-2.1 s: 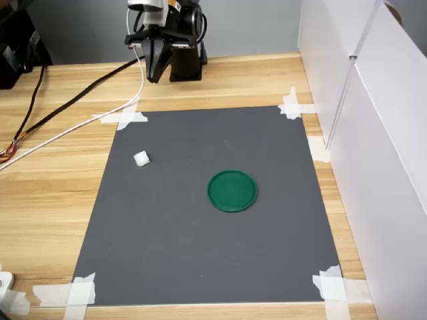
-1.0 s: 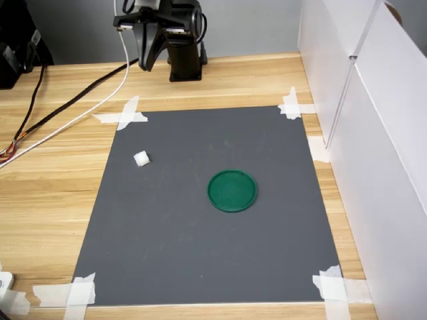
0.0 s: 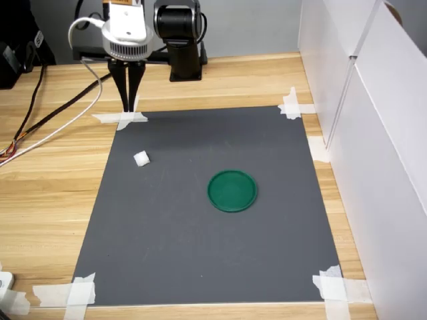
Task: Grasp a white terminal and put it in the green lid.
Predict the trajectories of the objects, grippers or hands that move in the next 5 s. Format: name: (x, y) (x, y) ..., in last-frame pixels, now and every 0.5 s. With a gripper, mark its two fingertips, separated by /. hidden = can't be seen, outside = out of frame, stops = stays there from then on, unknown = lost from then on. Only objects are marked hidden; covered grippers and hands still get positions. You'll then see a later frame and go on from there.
white terminal: (141, 159) (141, 159) (141, 159) (141, 159) (141, 159) (141, 159) (141, 157) (155, 149) (189, 136) (227, 143) (228, 166)
gripper: (130, 111)/(130, 111) (137, 118)/(137, 118) (141, 124)/(128, 131) (146, 130)/(118, 147) (152, 136)/(126, 155) (154, 148)/(131, 166) (149, 153)/(138, 162) (148, 142)/(135, 150) (193, 129)/(180, 139) (228, 137)/(217, 148) (229, 158)/(218, 170)

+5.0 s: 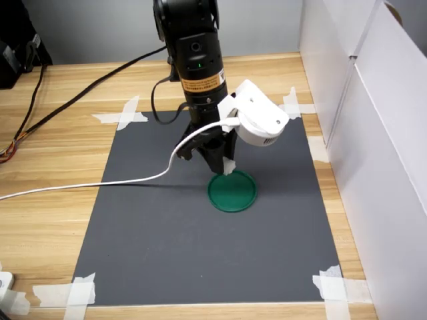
white terminal: (228, 166) (228, 181) (214, 184) (205, 187) stops
gripper: (229, 158)/(218, 170) (236, 158)/(219, 178) (236, 155)/(217, 177) (221, 137)/(214, 143) (170, 129)/(170, 129) (181, 121)/(175, 128) (192, 131)/(170, 153) (207, 147)/(183, 167) (216, 161)/(195, 183) (216, 168)/(193, 188) (217, 171)/(195, 192)

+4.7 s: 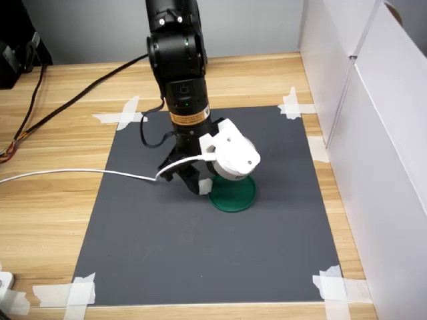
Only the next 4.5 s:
white terminal: (205, 187) (205, 187) (205, 185) (214, 176) (222, 168) (230, 163) (233, 174) (236, 184) stops
gripper: (216, 170)/(194, 190) (216, 174)/(197, 192) (213, 178)/(200, 190) (211, 171)/(198, 182) (216, 158)/(203, 170) (235, 157)/(224, 168) (236, 175)/(227, 188) (239, 173)/(226, 192) (242, 143)/(229, 153) (190, 54)/(190, 54)

